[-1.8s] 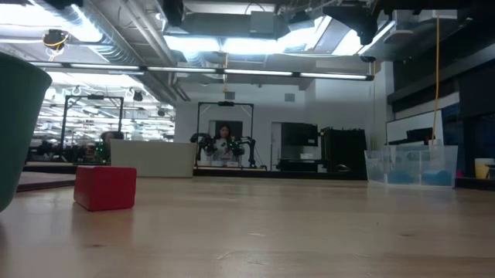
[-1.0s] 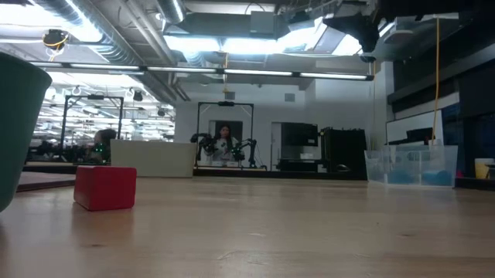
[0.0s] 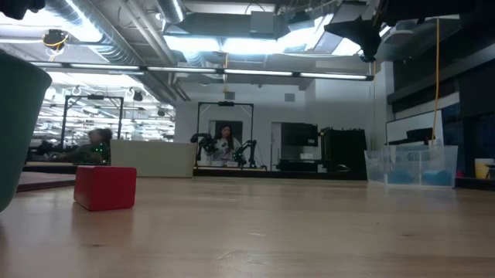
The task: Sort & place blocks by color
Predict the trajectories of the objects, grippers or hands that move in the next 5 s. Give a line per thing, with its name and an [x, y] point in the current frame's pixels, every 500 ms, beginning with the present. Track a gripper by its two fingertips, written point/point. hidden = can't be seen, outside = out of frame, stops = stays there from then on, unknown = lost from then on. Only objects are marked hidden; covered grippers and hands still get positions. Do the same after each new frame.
red block: [105, 188] [105, 188] [105, 188] [105, 188] [105, 188] [105, 188] [105, 188] [105, 188] [105, 188] [97, 176] [52, 177]
robot's left gripper: outside outside outside outside [228, 6]/outside [227, 6]/outside [192, 63]/[182, 37] [144, 128]/[147, 110] [124, 146]/[118, 136] [126, 164]/[108, 159] [140, 178]/[130, 180]
robot's right gripper: outside/[324, 28] outside/[324, 28] outside/[324, 28] outside/[323, 15] outside/[324, 1] outside/[324, 1] outside/[324, 3] outside/[324, 5] outside/[324, 11] stops

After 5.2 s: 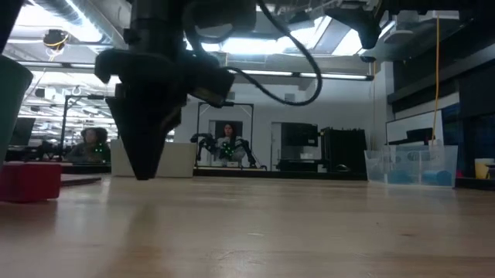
red block: [26, 182] [26, 182] [26, 182] [26, 182] [24, 182] [26, 182] [38, 179] [84, 143] [153, 84] [222, 26] hidden
green bin: [5, 117] [5, 117] [0, 100] hidden hidden hidden hidden hidden hidden hidden hidden
robot's left gripper: [149, 175]/[142, 177] [104, 142]/[77, 133] [57, 152]/[15, 144] [68, 155]/[27, 146] [51, 170]/[4, 164] [37, 182]/outside [61, 186]/[32, 186] [89, 163]/[72, 158] outside stops

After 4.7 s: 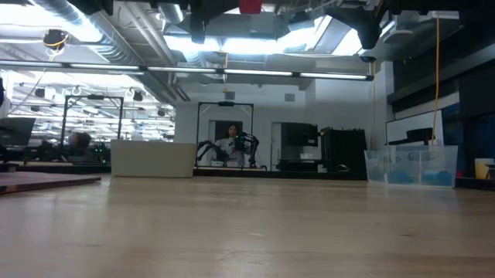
green bin: hidden hidden hidden hidden [2, 90] [33, 123] [48, 139] stops
robot's left gripper: outside outside outside outside outside [66, 143]/[37, 141] [49, 153]/[5, 150] [36, 166]/outside [24, 166]/outside [31, 132]/outside [138, 14]/outside

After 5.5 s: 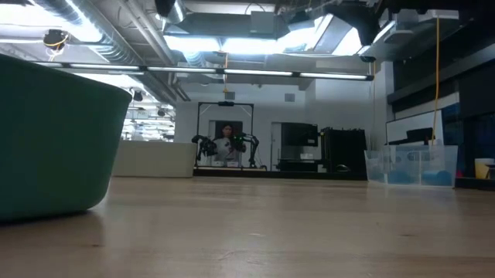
robot's left gripper: outside outside outside outside [147, 14]/[147, 14] [129, 36]/[129, 36] [129, 40]/[129, 40] [129, 40]/[129, 40] [129, 41]/[129, 41] [127, 69]/[127, 69] [125, 70]/[125, 70]
robot's right gripper: outside/[325, 9] outside outside outside outside outside outside outside outside [402, 48]/[401, 48] [403, 52]/[401, 54]

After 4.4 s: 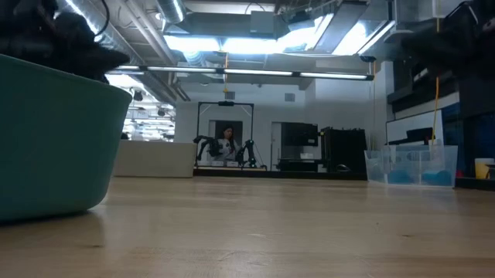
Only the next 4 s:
robot's left gripper: [128, 57]/[128, 57] [125, 70]/[125, 70] stops
robot's right gripper: [402, 40]/[402, 41] [402, 54]/[400, 55] stops

